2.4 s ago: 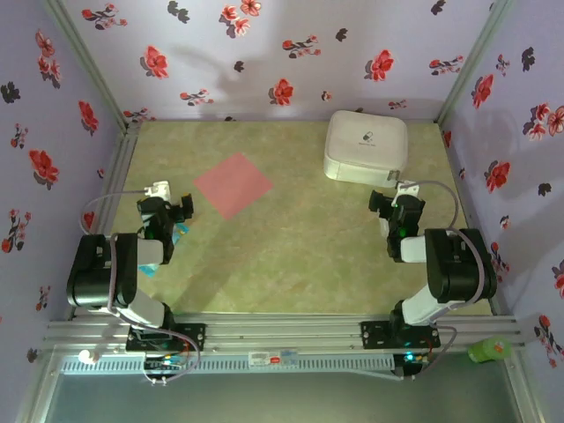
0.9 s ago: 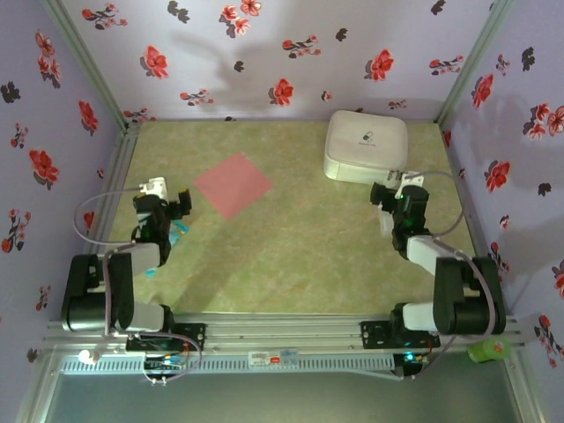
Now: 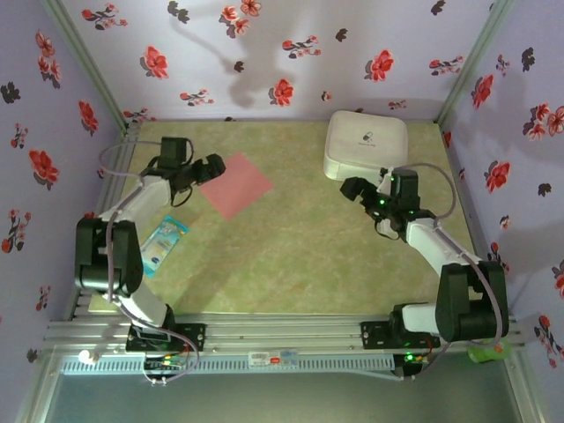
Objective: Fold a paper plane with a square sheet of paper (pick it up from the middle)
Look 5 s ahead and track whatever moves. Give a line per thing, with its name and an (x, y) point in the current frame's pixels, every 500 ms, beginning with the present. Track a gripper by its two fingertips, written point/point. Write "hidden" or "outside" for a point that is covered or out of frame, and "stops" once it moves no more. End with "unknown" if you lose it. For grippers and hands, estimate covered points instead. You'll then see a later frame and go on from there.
pink square paper sheet: (233, 186) (234, 186) (237, 188) (244, 195) (250, 205) (256, 215) (264, 224) (271, 234) (272, 241) stops
robot's left gripper: (194, 179)/(219, 166) (221, 181)/(245, 169) (234, 188)/(259, 178) (247, 201)/(273, 197) (257, 223)/(284, 224) (229, 214)/(256, 206) (217, 219)/(246, 210) (229, 218)/(253, 212) (250, 217)/(274, 213) (259, 228)/(286, 227) (255, 236)/(284, 236)
robot's right gripper: (344, 187)/(361, 202) (335, 186)/(352, 202) (332, 187)/(350, 203) (333, 188)/(350, 204) (318, 194)/(333, 207) (276, 195)/(290, 203) (267, 206)/(284, 212) (282, 224)/(298, 234) (291, 217)/(306, 232) (316, 206)/(332, 221) (313, 205)/(332, 222)

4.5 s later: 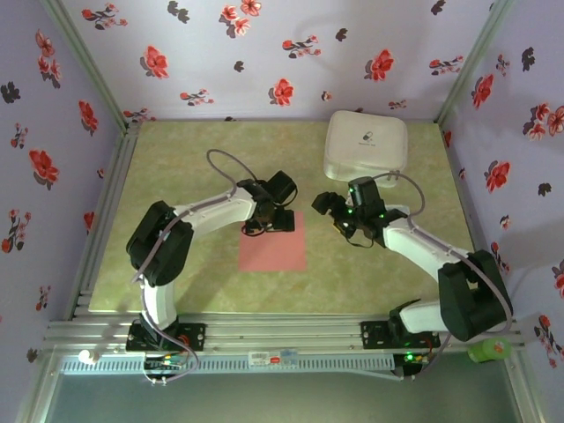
pink square paper sheet: (272, 241) (272, 241) (272, 241) (272, 241) (272, 240) (274, 239) (284, 234) (293, 231) (300, 231) (297, 236) (292, 236)
robot's left gripper: (259, 228)/(286, 227) (255, 236)/(284, 236) (256, 238)/(285, 237) (257, 240)/(285, 239) (258, 240)/(285, 239) (265, 238)/(281, 238) (277, 231)/(285, 231) (296, 218)/(305, 216) (292, 232)/(300, 228) (284, 238)/(295, 232) (275, 236)/(291, 230)
robot's right gripper: (316, 206)/(332, 222) (313, 205)/(332, 222) (314, 206)/(333, 224) (316, 207)/(335, 225) (316, 211)/(336, 229) (318, 210)/(338, 228) (321, 206)/(341, 224) (342, 204)/(362, 225) (330, 204)/(346, 220) (318, 205)/(333, 221) (315, 204)/(330, 220)

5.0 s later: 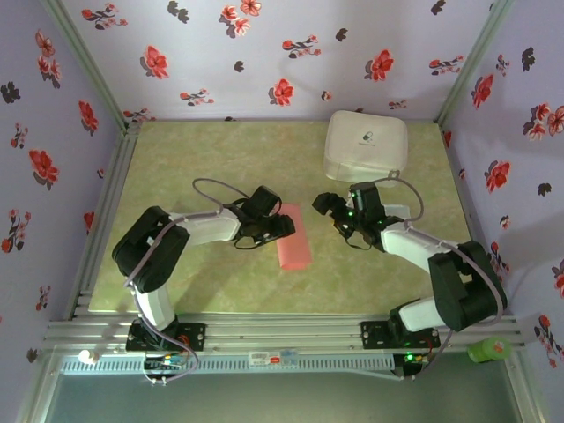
robot's left gripper: (275, 236)/(290, 230) (270, 236)/(286, 232) (270, 237)/(286, 234) (270, 237)/(287, 235) (270, 237)/(287, 234) (270, 238)/(283, 233) (271, 239)/(282, 234) stops
robot's right gripper: (315, 204)/(330, 220) (311, 209)/(327, 225) (306, 220)/(311, 224) (299, 228)/(299, 228) (301, 238)/(301, 238) (301, 238)/(301, 238) (301, 238)/(301, 238) (301, 238)/(301, 238) (301, 238)/(301, 238) (313, 220)/(316, 221) (329, 221)/(331, 223)

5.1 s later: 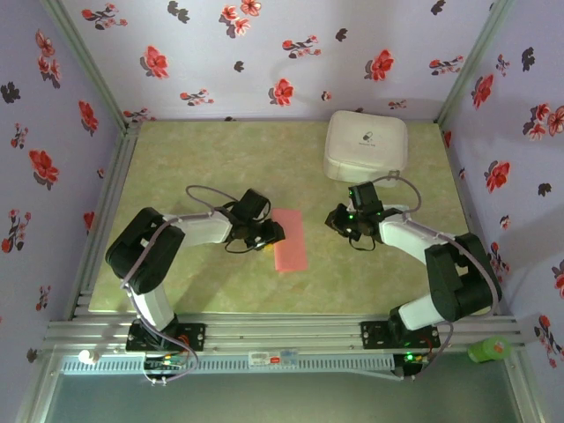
robot's left gripper: (273, 242)/(282, 238) (273, 243)/(282, 239) (273, 243)/(282, 239) (273, 243)/(282, 240) (273, 243)/(282, 239) (273, 243)/(282, 240) (273, 242)/(283, 239) (277, 218)/(280, 217) (286, 230)/(286, 230) (282, 238)/(282, 238) (285, 234)/(285, 234)
robot's right gripper: (328, 222)/(331, 224) (328, 224)/(331, 226) (327, 224)/(329, 226) (312, 227)/(312, 227) (298, 235)/(298, 236) (293, 240)/(293, 240) (297, 242)/(297, 242) stops

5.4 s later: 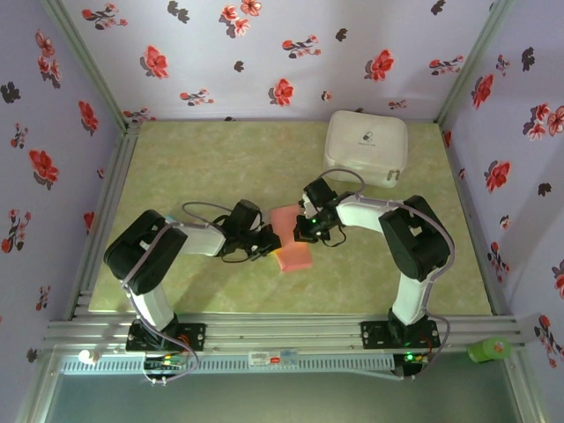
robot's left gripper: (281, 247)/(281, 247) (282, 244)/(282, 244) (287, 253)/(287, 253) (284, 253)/(284, 253) (286, 260)/(286, 260) (285, 269)/(285, 269) (281, 257)/(281, 256) (280, 225)/(281, 225) (278, 230)/(278, 230) (281, 216)/(282, 215) (277, 220)/(278, 220)

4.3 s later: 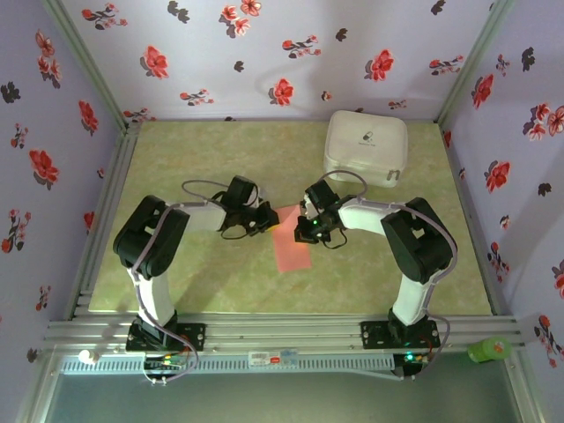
robot's left gripper: (279, 223)/(279, 223) (278, 221)/(278, 220) (275, 216)/(275, 216) (273, 213)/(273, 213) (269, 208)/(270, 208) (271, 198)/(274, 197) (284, 254)/(286, 253) (285, 269)/(287, 268) (274, 243)/(276, 242) (282, 209)/(284, 208) (281, 216)/(283, 215)
robot's right gripper: (298, 240)/(298, 240) (298, 241)/(299, 241) (298, 241)/(299, 241) (299, 241)/(299, 241) (299, 240)/(299, 240) (299, 240)/(299, 240) (300, 240)/(300, 241) (300, 240)/(300, 240) (299, 240)/(301, 240) (312, 236)/(319, 240) (308, 248)/(315, 253)

